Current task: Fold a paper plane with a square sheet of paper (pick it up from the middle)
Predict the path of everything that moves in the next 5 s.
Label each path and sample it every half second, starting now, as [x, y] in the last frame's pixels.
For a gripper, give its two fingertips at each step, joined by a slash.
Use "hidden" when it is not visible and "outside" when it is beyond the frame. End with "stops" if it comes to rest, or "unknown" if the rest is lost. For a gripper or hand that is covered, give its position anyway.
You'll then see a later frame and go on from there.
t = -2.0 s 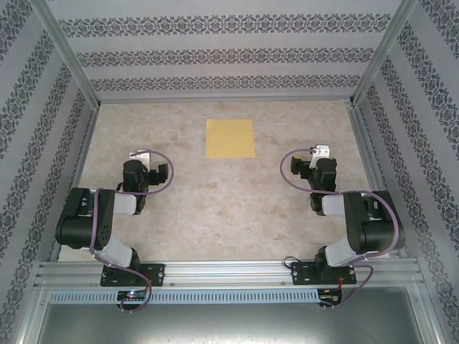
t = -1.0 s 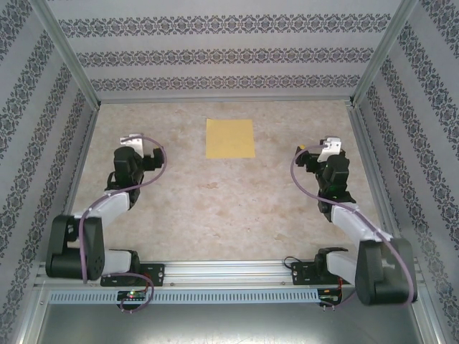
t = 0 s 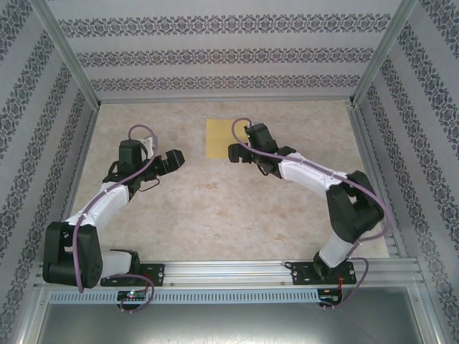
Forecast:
yellow square paper sheet: [230, 138] [230, 138] [230, 138] [231, 143] [231, 148] [232, 157] [234, 173] stops
robot's left gripper: [166, 164]/[183, 157] [170, 162]/[188, 156] [172, 165]/[189, 159] [172, 167]/[190, 161] [173, 168]/[190, 162] [172, 168]/[190, 162] [170, 168]/[188, 163] [170, 171]/[188, 165] stops
robot's right gripper: [234, 150]/[258, 149] [226, 144]/[248, 144] [225, 146]/[247, 146] [227, 151]/[247, 150] [228, 159]/[248, 156] [232, 178]/[252, 172] [234, 194]/[255, 188] [223, 177]/[244, 174] stops

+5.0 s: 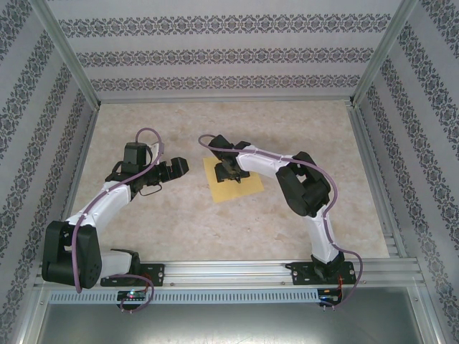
yellow square paper sheet: [232, 175] [233, 175] [233, 175] [232, 173] [230, 172] [222, 172] [216, 173] [215, 178] [220, 182] [223, 183] [225, 182]
robot's left gripper: [170, 173]/[188, 167] [170, 173]/[188, 167] [170, 174]/[188, 168] [170, 176]/[188, 170] [170, 176]/[188, 170] [169, 176]/[187, 170] [164, 167]/[183, 160] [173, 173]/[189, 165] [192, 177]/[203, 172] [208, 178]/[213, 176] [212, 177]/[216, 176]
robot's right gripper: [225, 177]/[241, 174] [225, 176]/[237, 173] [226, 176]/[242, 173] [225, 174]/[240, 171] [227, 173]/[235, 171] [227, 174]/[231, 173] [208, 173]/[211, 174] [216, 173]/[218, 175] [226, 181]/[229, 183] [229, 182]/[233, 184] [231, 181]/[237, 183]

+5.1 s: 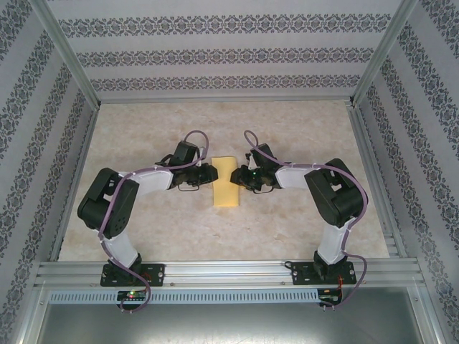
robot's left gripper: [213, 178]/[218, 176] [218, 179]/[222, 178] [221, 179]/[224, 178] [222, 177]/[226, 176] [224, 175]/[228, 174] [223, 173]/[228, 173] [217, 165]/[221, 165] [212, 173]/[216, 173] [211, 176]/[215, 175] [217, 178]/[220, 177] [217, 178]/[221, 177]
robot's right gripper: [232, 180]/[237, 183] [234, 180]/[239, 183] [236, 176]/[245, 180] [235, 167]/[246, 170] [237, 168]/[244, 169] [240, 169]/[245, 170] stops

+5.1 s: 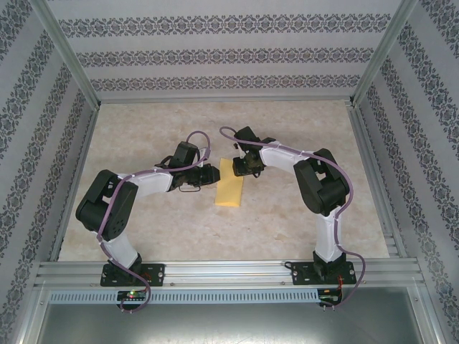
robot's left gripper: [217, 178]/[221, 177] [219, 183]/[222, 182] [223, 184]/[226, 184] stops
robot's right gripper: [238, 172]/[245, 171] [239, 172]/[245, 171] [239, 172]/[246, 171] [238, 172]/[245, 171] [244, 173]/[254, 173] [238, 180]/[242, 181] [237, 183]/[240, 184] [239, 186]/[242, 187] [235, 191]/[237, 192] [238, 196]/[240, 197] [234, 198]/[235, 199]

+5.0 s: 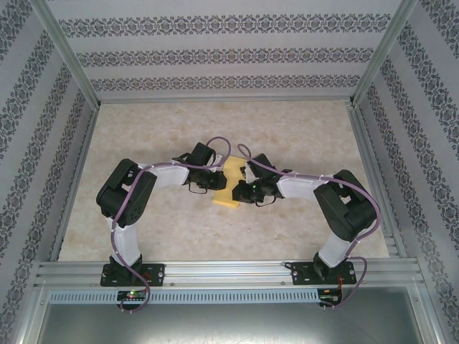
robot's right gripper: [233, 198]/[235, 199] [232, 202]/[233, 202] [236, 206]/[237, 207] [238, 206]/[240, 206] [235, 178]/[237, 179] [242, 178]/[244, 179] [247, 172]/[249, 173] [240, 169]/[241, 169] [250, 163]/[251, 164] [251, 162]/[252, 163] [238, 176]/[239, 177]

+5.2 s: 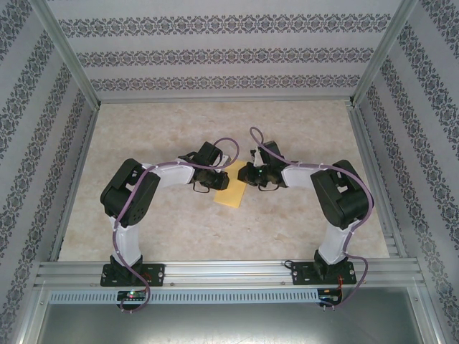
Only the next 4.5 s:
robot's right gripper: [238, 178]/[239, 178] [248, 183]/[249, 184] [236, 189]/[237, 190] [237, 193]/[238, 194] [242, 202]/[243, 202] [229, 199]/[230, 199] [232, 206]/[233, 206] [238, 210]/[239, 210] [239, 176]/[240, 177] [243, 172]/[244, 173]

